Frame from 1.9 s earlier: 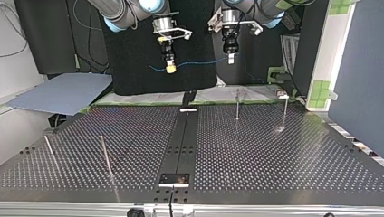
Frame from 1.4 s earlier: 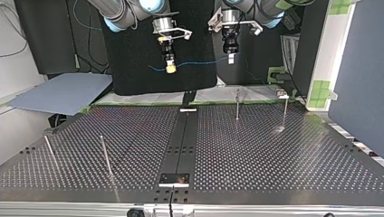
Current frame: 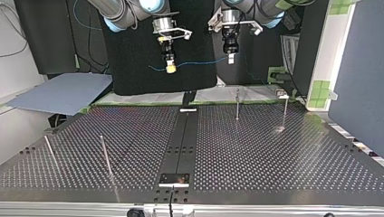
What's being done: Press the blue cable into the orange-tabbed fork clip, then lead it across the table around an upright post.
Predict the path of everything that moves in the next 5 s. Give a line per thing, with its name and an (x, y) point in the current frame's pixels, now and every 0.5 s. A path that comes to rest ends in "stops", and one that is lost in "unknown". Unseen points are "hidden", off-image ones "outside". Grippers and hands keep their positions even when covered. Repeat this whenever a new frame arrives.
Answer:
blue cable: (214, 62) (214, 62) (214, 62) (214, 62) (214, 60) (215, 58) (215, 58) (214, 58) (214, 58) (211, 70) (216, 76)
robot's left gripper: (231, 63) (231, 63) (231, 63) (231, 63) (231, 63) (233, 57) (233, 57) (233, 57) (241, 57) (243, 68) (247, 75)
robot's right gripper: (172, 69) (172, 69) (172, 69) (172, 69) (172, 69) (172, 69) (176, 59) (176, 57) (170, 65) (168, 79) (175, 84)

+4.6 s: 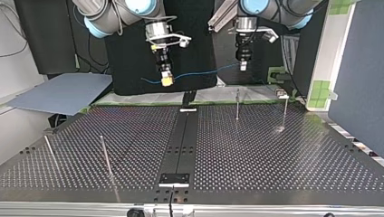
blue cable: (210, 73) (217, 77) (220, 75) (224, 74) (225, 75) (222, 81) (222, 85) (223, 86) (222, 87) (220, 88) (217, 92)
robot's left gripper: (244, 69) (247, 75) (249, 74) (251, 73) (251, 75) (249, 83) (246, 83) (248, 90) (252, 96) (254, 100) (255, 104)
robot's right gripper: (168, 82) (176, 84) (183, 79) (186, 79) (187, 81) (185, 83) (185, 88) (186, 85) (186, 86) (182, 89) (174, 95)

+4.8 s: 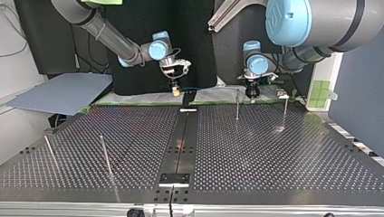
blue cable: (218, 88) (215, 98) stops
robot's left gripper: (253, 102) (257, 107) (257, 109) (260, 104) (253, 92) (248, 89) (245, 87) (242, 85) (242, 87) (240, 91) (243, 90)
robot's right gripper: (177, 92) (171, 103) (168, 107) stops

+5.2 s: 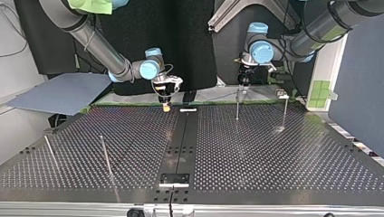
robot's left gripper: (243, 90) (243, 89) (238, 88) (237, 90) (235, 93) (231, 93) (227, 99) (228, 98) (225, 109) (224, 108) (222, 107)

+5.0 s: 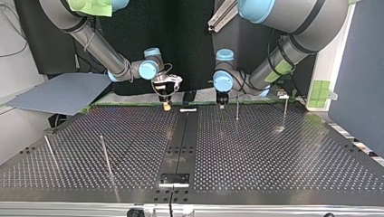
blue cable: (211, 104) (210, 104) (208, 106) (203, 115) (199, 125) (193, 136) (186, 145) (178, 154) (165, 159) (149, 162) (134, 165)
robot's left gripper: (222, 107) (221, 106) (220, 108) (216, 115) (216, 124) (219, 135) (218, 143) (217, 157) (210, 167) (190, 168) (173, 176)
robot's right gripper: (168, 106) (168, 106) (164, 110) (161, 119) (158, 129) (150, 141) (134, 152) (117, 156) (95, 159) (77, 158) (59, 158)

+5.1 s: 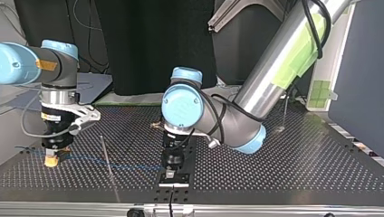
blue cable: (131, 166) (119, 165) (108, 164) (109, 160) (115, 157) (119, 156) (123, 155) stops
robot's left gripper: (170, 176) (157, 173) (145, 168) (143, 164) (145, 160) (147, 160) (148, 154) stops
robot's right gripper: (56, 158) (43, 157) (33, 156) (37, 153) (48, 151) (62, 147) (78, 142) (95, 133) (94, 133) (93, 131) (97, 122)

